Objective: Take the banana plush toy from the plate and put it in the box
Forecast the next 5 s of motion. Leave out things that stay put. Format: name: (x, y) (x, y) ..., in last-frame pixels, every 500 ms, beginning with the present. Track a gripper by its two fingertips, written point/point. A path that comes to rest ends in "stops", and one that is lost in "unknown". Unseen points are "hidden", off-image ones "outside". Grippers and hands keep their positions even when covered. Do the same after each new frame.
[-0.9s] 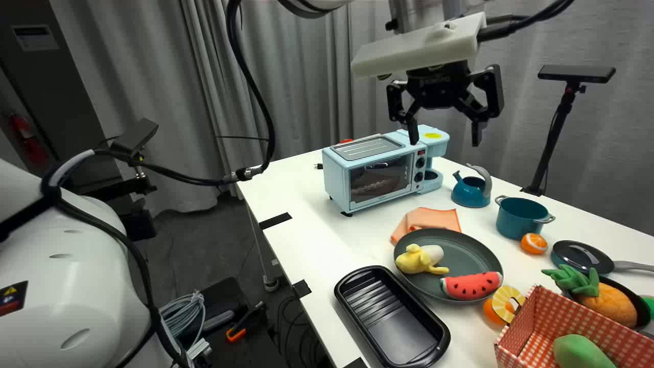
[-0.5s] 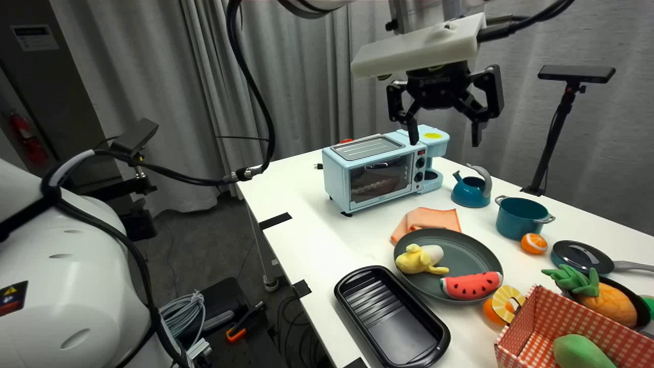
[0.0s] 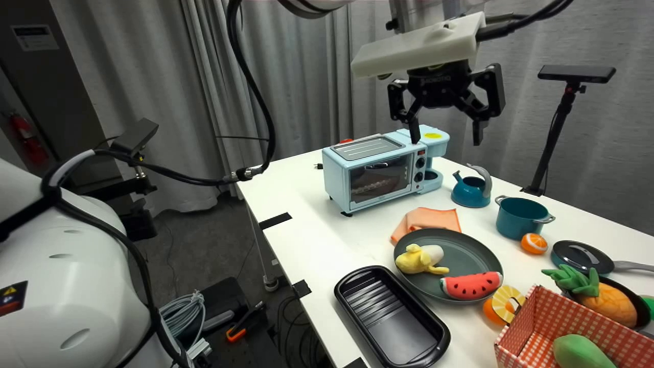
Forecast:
yellow banana plush toy: (420, 259) (420, 259) (420, 259) (420, 259) (420, 259) (420, 259) (420, 259) (420, 259) (420, 257) (424, 254) (432, 250)
black robot gripper: (416, 143)/(477, 144) (488, 71)/(562, 61) (508, 74)/(569, 69) (482, 117)/(522, 123) (459, 145)/(493, 154) (429, 188)/(456, 200) (417, 216)/(443, 228) (406, 244)/(430, 256) (400, 265)/(421, 278) (404, 267)/(419, 281) (415, 265)/(427, 279)

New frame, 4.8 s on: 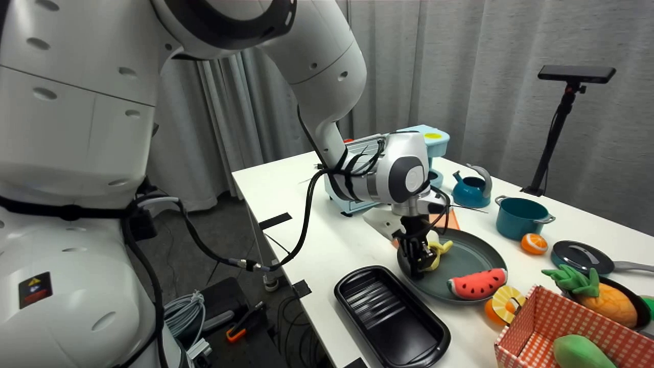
yellow banana plush toy: (427, 252) (440, 246) (451, 244) (463, 243) (474, 240) (509, 252) (545, 263) (577, 277) (577, 319) (576, 361) (576, 365)
dark green round plate: (452, 265) (462, 262) (463, 262) (464, 262) (470, 262) stops
watermelon slice plush toy: (477, 284) (488, 280) (489, 280) (490, 280) (497, 279) stops
black robot gripper: (409, 263)/(418, 277) (424, 268)/(441, 283) (435, 259)/(453, 273) (446, 249)/(463, 262) (460, 248)/(467, 255) (488, 259)/(495, 268) (516, 269)/(523, 281) (544, 281)/(553, 296) (585, 317)/(601, 331) (626, 353)/(650, 366) (653, 310)/(653, 333)

